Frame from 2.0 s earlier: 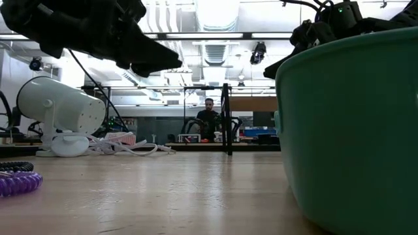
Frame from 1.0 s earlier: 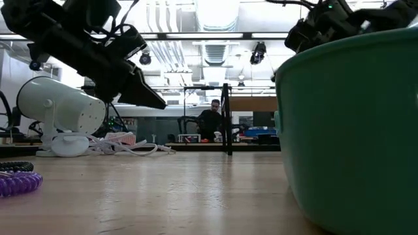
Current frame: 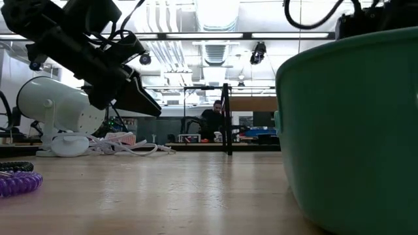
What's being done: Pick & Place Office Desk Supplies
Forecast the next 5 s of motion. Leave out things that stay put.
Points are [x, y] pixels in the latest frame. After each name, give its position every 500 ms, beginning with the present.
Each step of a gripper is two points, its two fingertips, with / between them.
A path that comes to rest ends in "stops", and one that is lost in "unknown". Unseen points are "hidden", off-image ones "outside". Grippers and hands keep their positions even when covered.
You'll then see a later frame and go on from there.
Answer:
robot's right gripper: [369, 115]/[365, 116] [388, 148]/[377, 148] [403, 184]/[390, 180] [400, 188]/[392, 184] [395, 187]/[393, 186] [389, 176]/[388, 176] [390, 101]/[389, 102] outside outside outside outside

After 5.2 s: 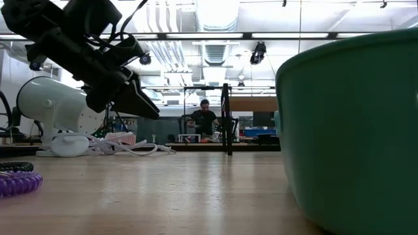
robot's left gripper: [159, 112]/[158, 117] [159, 112]/[158, 117] [159, 112]/[158, 117] [159, 112]/[158, 117] [159, 112]/[158, 117] [158, 113]/[157, 118] [158, 114]/[157, 119] [158, 114]/[157, 118] [155, 118]/[152, 124] [109, 113]/[107, 105] [64, 96]/[66, 83]
robot's right gripper: outside outside outside [378, 24]/[376, 30] [278, 48]/[276, 52] [247, 94]/[246, 95] [240, 92]/[240, 93] stops

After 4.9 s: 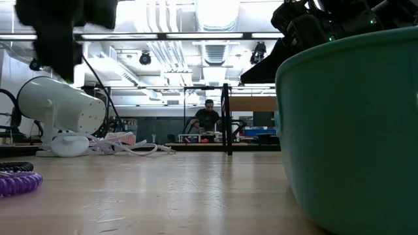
black coiled wrist keychain: [7, 168] [7, 168] [7, 168] [7, 168] [15, 166] [30, 161] [44, 157] [172, 86] [219, 95] [241, 135] [242, 151]
robot's left gripper: [79, 84]/[75, 67] [5, 122]/[6, 111] outside outside outside [11, 176]/[9, 174] [45, 161]/[44, 159] [161, 95]/[162, 93] [208, 98]/[209, 96] [237, 136]/[239, 135] [226, 156]/[229, 155]

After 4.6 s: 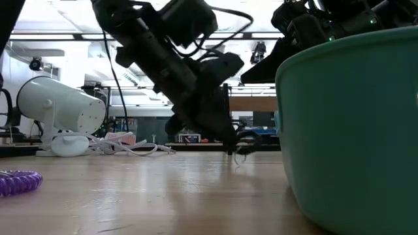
black coiled wrist keychain: [245, 143] [242, 153] [239, 161] stops
robot's left gripper: [235, 142]/[237, 141] [226, 156]/[230, 154] [221, 152]/[234, 145] [203, 112]/[210, 104] [209, 75]/[212, 66] [202, 79]/[205, 70] stops
robot's right gripper: [240, 92]/[240, 93] [240, 92]/[240, 93] [240, 92]/[240, 93] [240, 92]/[240, 93] [240, 92]/[240, 93] [240, 92]/[240, 93] [240, 92]/[240, 93] [240, 92]/[240, 93] [240, 92]/[240, 93] [239, 90]/[239, 91] [253, 106]/[250, 107]

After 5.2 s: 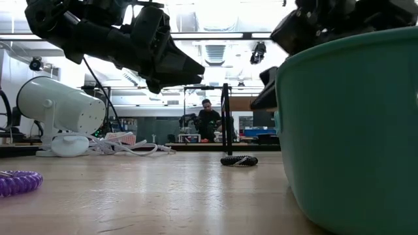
black coiled wrist keychain: [239, 161] [239, 161] [239, 161] [237, 161] [241, 161] [242, 159] [255, 126] hidden hidden hidden hidden
robot's left gripper: [202, 80]/[204, 71] [198, 90]/[200, 83] [188, 109]/[189, 105] [185, 114]/[186, 111] stops
robot's right gripper: [253, 119]/[249, 119] [249, 166]/[243, 163] [244, 163]/[239, 161] [245, 181]/[240, 178] [251, 185]/[246, 181] [244, 178]/[242, 177] [241, 149]/[240, 149] [316, 78]/[315, 79] outside outside outside

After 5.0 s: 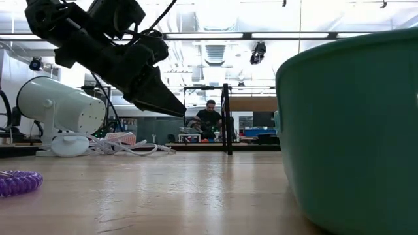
robot's right gripper: outside outside outside outside [363, 41]/[360, 47] [306, 81]/[303, 85] [289, 91]/[287, 94] [280, 72]/[279, 75] [271, 46]/[270, 53] [266, 29]/[266, 36] [267, 28]/[266, 36]

